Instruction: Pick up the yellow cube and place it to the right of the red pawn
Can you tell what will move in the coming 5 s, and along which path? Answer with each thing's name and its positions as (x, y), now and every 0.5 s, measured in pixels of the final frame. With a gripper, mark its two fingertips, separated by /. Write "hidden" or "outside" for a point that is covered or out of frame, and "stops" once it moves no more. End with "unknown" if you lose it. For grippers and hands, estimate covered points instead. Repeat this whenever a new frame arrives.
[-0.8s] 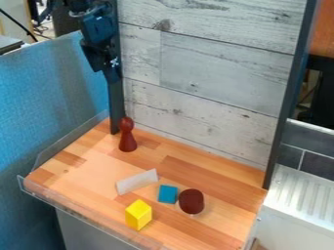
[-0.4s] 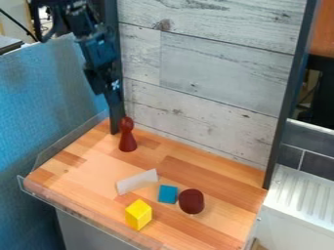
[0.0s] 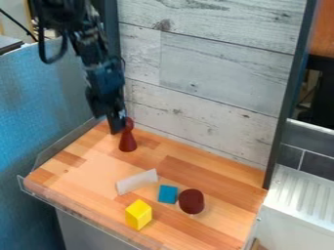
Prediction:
yellow cube: (138, 214) (138, 214) (138, 214) (138, 214) (138, 214) (138, 214) (138, 206) (139, 186) (149, 164) (159, 148) (160, 154)
black robot gripper: (99, 116)/(117, 130) (104, 147)/(122, 166) (105, 167)/(121, 190) (106, 183)/(122, 209) (111, 193)/(128, 219) (116, 201)/(134, 226) (120, 201)/(136, 220) (124, 187)/(139, 200) (136, 166)/(151, 177) (148, 150)/(163, 159) (148, 157)/(165, 165)

